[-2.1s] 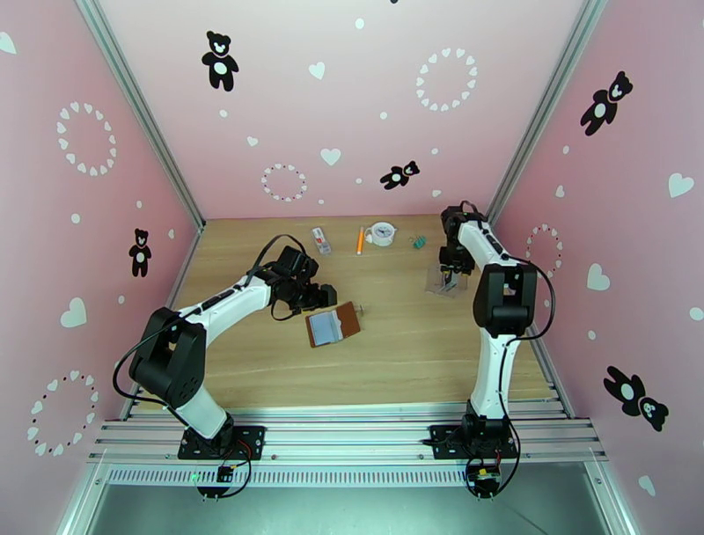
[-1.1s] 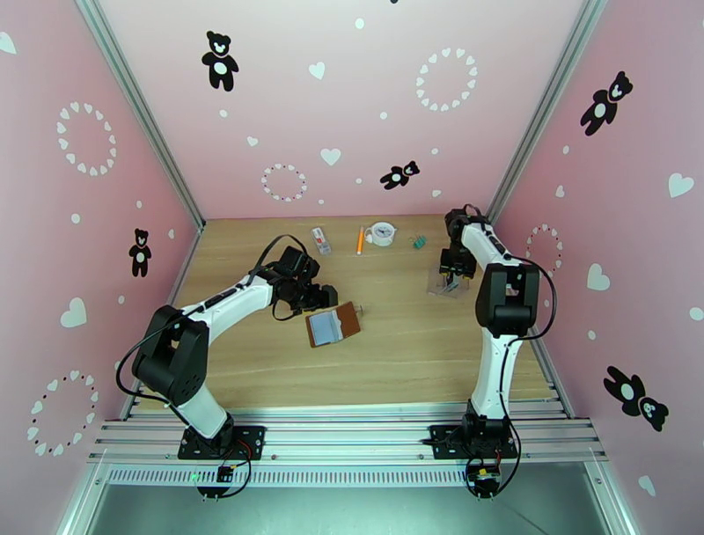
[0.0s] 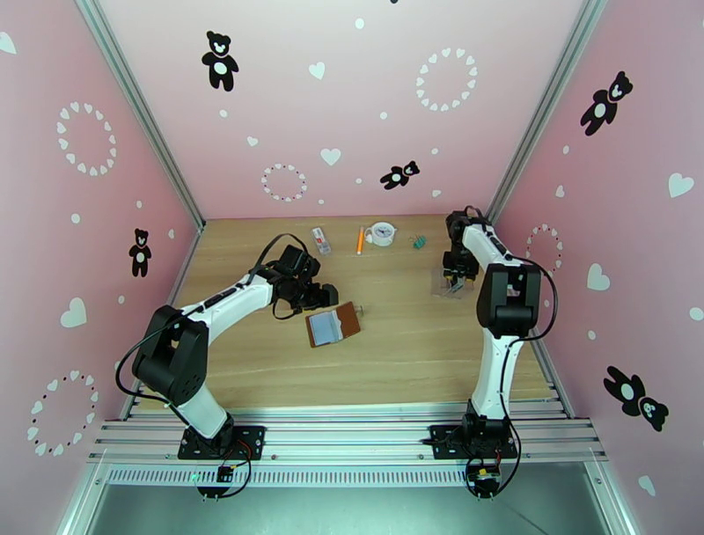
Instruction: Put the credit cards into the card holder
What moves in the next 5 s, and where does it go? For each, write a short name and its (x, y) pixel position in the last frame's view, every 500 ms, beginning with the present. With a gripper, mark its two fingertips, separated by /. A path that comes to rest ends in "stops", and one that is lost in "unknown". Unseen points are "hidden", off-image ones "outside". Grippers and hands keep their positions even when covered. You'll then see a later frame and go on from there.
clear plastic card stand: (452, 281) (458, 282) (458, 282) (452, 281) (429, 277) (414, 275) stops
black credit card: (453, 279) (459, 280) (459, 280) (453, 279) (429, 275) (414, 273) stops
right gripper: (449, 279)/(458, 279) (454, 279)/(463, 279) (453, 275)/(463, 276) (448, 277)/(457, 277) (426, 273)/(433, 273) (411, 270)/(418, 270) stops

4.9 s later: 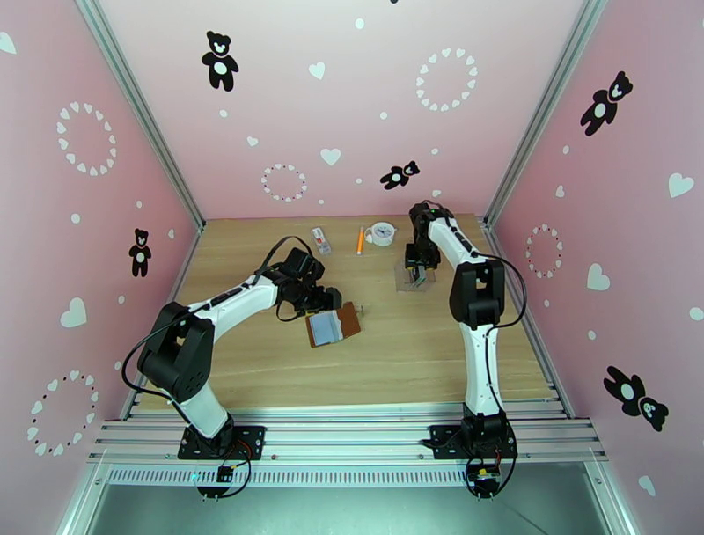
clear plastic card stand: (415, 275) (416, 275) (419, 276) (422, 276) (424, 276) (425, 276) (426, 276) (433, 277) (437, 279) stops
black credit card: (415, 273) (417, 273) (420, 273) (422, 273) (424, 273) (425, 274) (426, 274) (433, 276) (437, 276) (440, 275) (433, 266)
right gripper: (412, 270)/(420, 270) (415, 270)/(422, 270) (417, 268)/(425, 268) (420, 266)/(428, 266) (421, 269)/(429, 269) (422, 272)/(431, 272) (422, 275)/(432, 275) (430, 276)/(439, 275) (434, 275)/(441, 274) (438, 273)/(442, 273) (431, 263)/(434, 264)

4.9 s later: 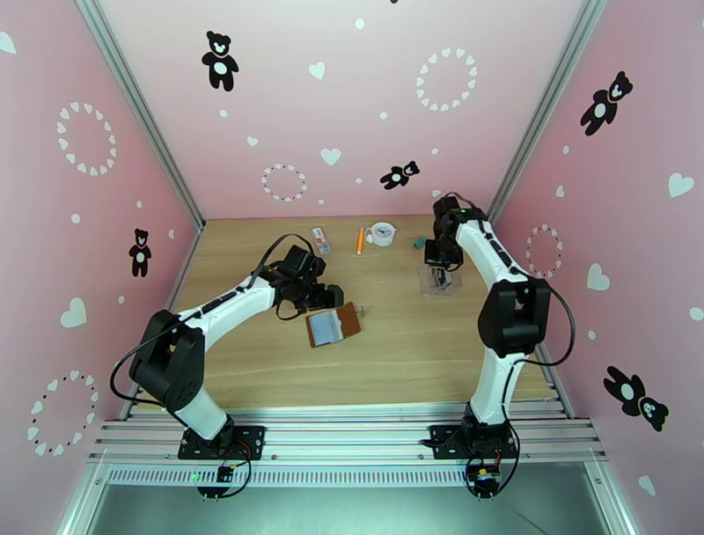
black credit card: (439, 272) (408, 243) (381, 224) (367, 226) (361, 228) (362, 232) (362, 239) (340, 295) (337, 316) (337, 320) (337, 321)
left gripper: (336, 302)/(319, 309) (342, 264)/(329, 274) (351, 236)/(344, 246) (359, 231)/(356, 237) (361, 233)/(360, 234) (361, 235)/(360, 236) (355, 241)/(348, 249) (324, 302)/(312, 313) (317, 322)/(306, 331) stops
right gripper: (437, 267)/(440, 267) (410, 247)/(411, 249) (386, 234)/(386, 237) (373, 237)/(373, 240) (367, 240)/(367, 244) (365, 234)/(365, 236) (365, 238)/(365, 241) (343, 293)/(344, 296) (340, 313)/(341, 317) (340, 318)/(342, 321) (340, 319)/(341, 323)

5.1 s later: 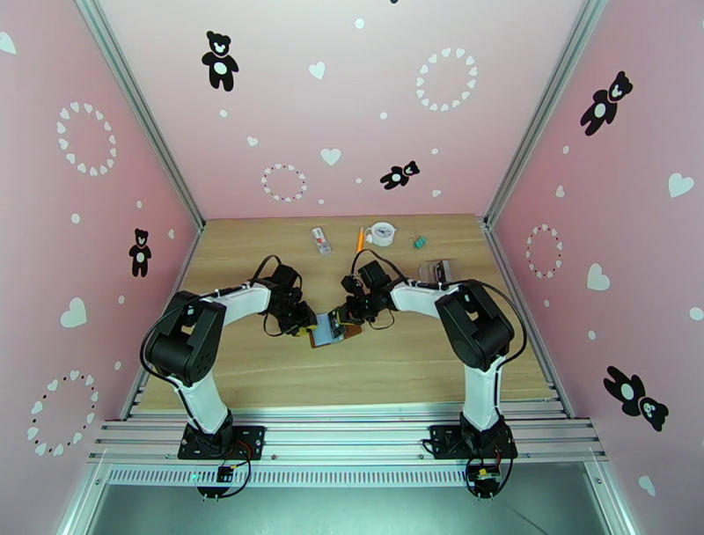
black credit card: (337, 321) (336, 324) (336, 325) (332, 326) (328, 327) (325, 327) (322, 328) (322, 328) (322, 328) (318, 329) (317, 330)
left gripper: (317, 325)/(307, 332) (317, 325)/(307, 332) (317, 325)/(307, 332) (317, 325)/(307, 332) (319, 324)/(307, 332) (315, 323)/(304, 331) (310, 323)/(300, 328) (304, 328)/(299, 332) (304, 335)/(299, 338) stops
right gripper: (340, 319)/(341, 323) (339, 321)/(340, 325) (336, 323)/(337, 326) (330, 322)/(339, 325) (325, 322)/(339, 326) (325, 323)/(338, 325) (327, 323)/(338, 325) (322, 321)/(333, 324) (323, 326)/(334, 328) (320, 326)/(331, 328) (317, 328)/(329, 329)

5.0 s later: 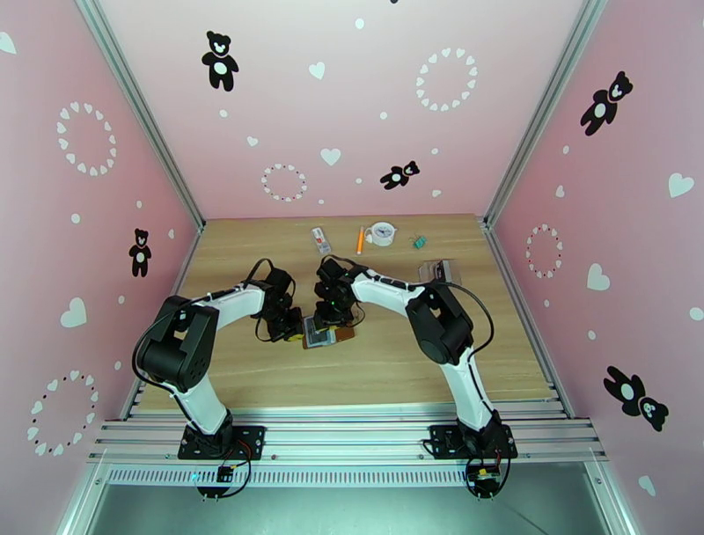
black credit card: (317, 330) (317, 330) (317, 330) (317, 330) (317, 330) (318, 330) (320, 329) (333, 321) (344, 321) (344, 321) (337, 330)
left gripper: (304, 335)/(299, 338) (304, 327)/(298, 330) (304, 327)/(298, 330) (307, 323)/(297, 329) (312, 321)/(300, 328) (315, 321)/(303, 327) (319, 317)/(309, 324) (331, 307)/(322, 313) (351, 304)/(341, 309) (332, 315)/(320, 321) (319, 315)/(308, 321)
right gripper: (317, 328)/(329, 329) (320, 320)/(332, 321) (321, 325)/(332, 326) (322, 326)/(333, 327) (322, 326)/(333, 327) (322, 326)/(333, 327) (323, 325)/(334, 326) (348, 306)/(360, 308) (362, 306)/(373, 308) (362, 309)/(372, 310) (357, 330)/(367, 329)

